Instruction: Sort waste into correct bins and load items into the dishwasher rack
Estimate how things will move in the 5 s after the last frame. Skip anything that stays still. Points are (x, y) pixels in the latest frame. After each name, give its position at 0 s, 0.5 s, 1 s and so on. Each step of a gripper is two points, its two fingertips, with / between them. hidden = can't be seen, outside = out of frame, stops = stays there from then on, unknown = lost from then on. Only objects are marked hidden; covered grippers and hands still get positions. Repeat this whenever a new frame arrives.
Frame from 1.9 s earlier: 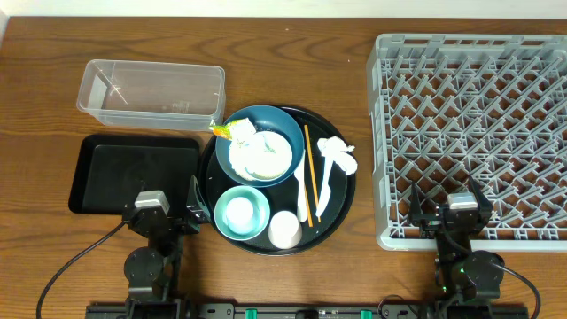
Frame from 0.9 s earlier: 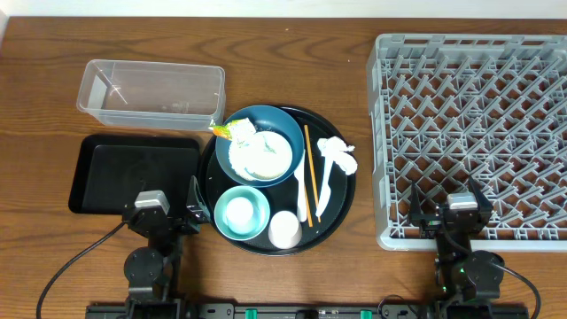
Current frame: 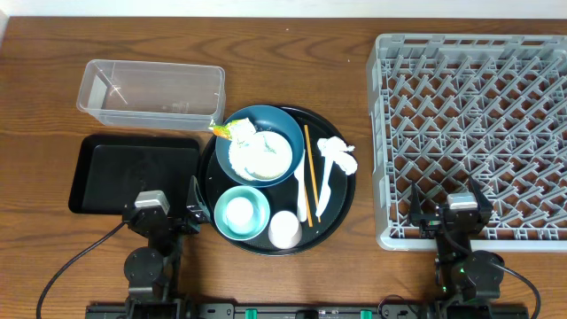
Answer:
yellow foil wrapper: (234, 130) (234, 130) (234, 130) (234, 130) (234, 130) (234, 130) hidden (233, 136) hidden (192, 99) (192, 99)
robot's left gripper: (148, 185)/(193, 180) (148, 185)/(193, 180) (147, 186)/(193, 180) (139, 170)/(188, 163) (160, 127)/(207, 123) (221, 110)/(262, 114) (231, 123)/(258, 125) (243, 123)/(244, 123) (191, 64)/(192, 64) (164, 75)/(182, 71) (203, 115)/(244, 111)
robot's right gripper: (415, 183)/(466, 179) (414, 182)/(465, 179) (422, 178)/(474, 177) (423, 163)/(475, 162) (419, 158)/(469, 156) (419, 159)/(469, 157) stops

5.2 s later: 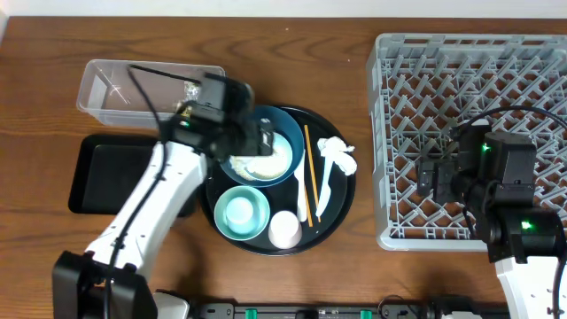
crumpled white napkin: (259, 154) (259, 154) hidden hidden (230, 96) hidden hidden hidden (159, 106) stops
robot's left gripper: (233, 138)/(274, 139) (244, 157)/(280, 160) (257, 159)/(267, 160) (263, 152)/(263, 152) (196, 90)/(197, 90) (141, 79)/(142, 78) (147, 90)/(155, 87) (179, 82)/(196, 78) (299, 127)/(324, 136) (319, 141)/(344, 154) (325, 144)/(341, 153)

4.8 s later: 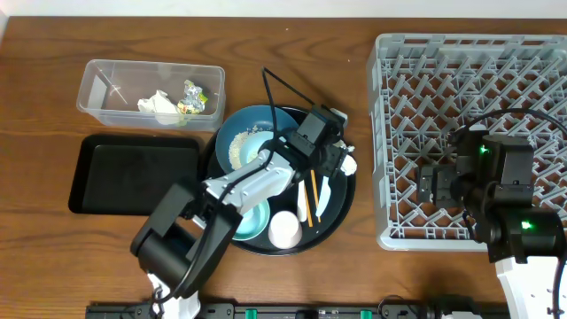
crumpled white tissue: (338, 153) (339, 157) (321, 146) (231, 94) (180, 77) (176, 98) (181, 111) stops
robot's left gripper: (321, 143)/(344, 156) (334, 148)/(334, 148) (333, 136)/(334, 136) (233, 75)/(234, 75) (147, 72)/(148, 71) (143, 84)/(164, 79) (142, 150)/(171, 142) (137, 186)/(180, 169) stops
robot's right gripper: (417, 170)/(467, 169) (417, 170)/(467, 169) (417, 170)/(467, 169) (417, 171)/(467, 169) (416, 170)/(465, 169) (415, 171)/(465, 170) (402, 162)/(448, 157) (325, 197)/(360, 172) (278, 235)/(307, 201) (273, 233)/(303, 202) (272, 237)/(293, 215)

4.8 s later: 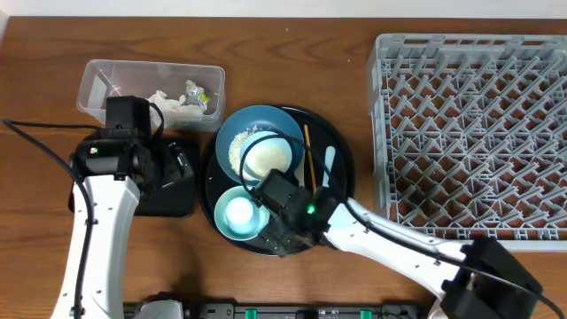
pink cup: hidden hidden hidden (353, 138) (433, 121) (513, 103) (545, 98) (540, 103) stops
robot's right gripper: (271, 238)/(296, 210) (274, 234)/(291, 217) (276, 224)/(293, 206) (350, 134)/(375, 126) (499, 75)/(528, 83) (553, 77)/outside (551, 86)/outside (535, 92)/outside (528, 87)/outside (394, 102)/(437, 98) (272, 170)/(304, 140)

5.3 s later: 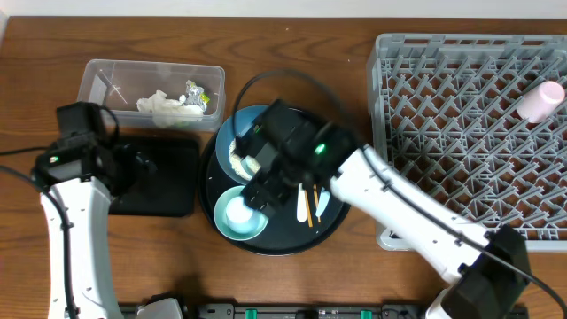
light blue cup: (240, 213) (240, 213) hidden (240, 213) (259, 155) (407, 99) (509, 89) (545, 104) (558, 116) (564, 125) (560, 129)
robot's right gripper: (244, 207)/(270, 172) (231, 237)/(250, 202) (231, 226)/(248, 199) (236, 219)/(247, 203) (268, 158)/(283, 145) (411, 81)/(433, 79) (532, 74)/(556, 81) outside outside outside outside

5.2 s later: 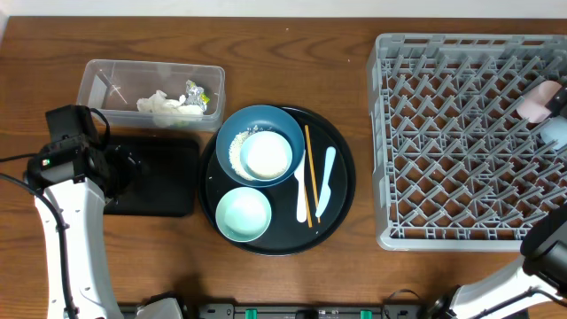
round black tray: (276, 180) (276, 180) (276, 180) (276, 180) (276, 180) (276, 180) (276, 180) (281, 181) (286, 182) stops
dark blue plate: (260, 145) (260, 145) (260, 145) (260, 145) (260, 145) (260, 145) (260, 145) (263, 147) (267, 149) stops
light blue bowl of rice: (266, 155) (266, 155) (266, 155) (266, 155) (266, 155) (266, 155) (266, 155) (270, 157) (274, 158) stops
mint green bowl: (244, 214) (244, 214) (244, 214) (244, 214) (244, 214) (244, 214) (244, 214) (251, 217) (258, 220) (262, 221) (266, 222)
wooden chopsticks: (311, 176) (311, 176) (311, 176) (311, 176) (311, 176) (311, 176) (311, 176) (316, 176) (320, 175) stops
light blue plastic knife: (325, 183) (325, 183) (325, 183) (325, 183) (325, 183) (325, 183) (325, 183) (330, 181) (335, 180) (337, 178) (339, 177)
robot's right gripper: (559, 98)/outside (438, 96)/(479, 102) (340, 136)/(341, 136) (337, 179)/(338, 179) (347, 189)/(348, 189) (351, 188)/(352, 187) (346, 187)/(348, 186) (346, 190)/(348, 189) (358, 185)/(364, 181) (314, 170)/(331, 161) (291, 218)/(306, 208)

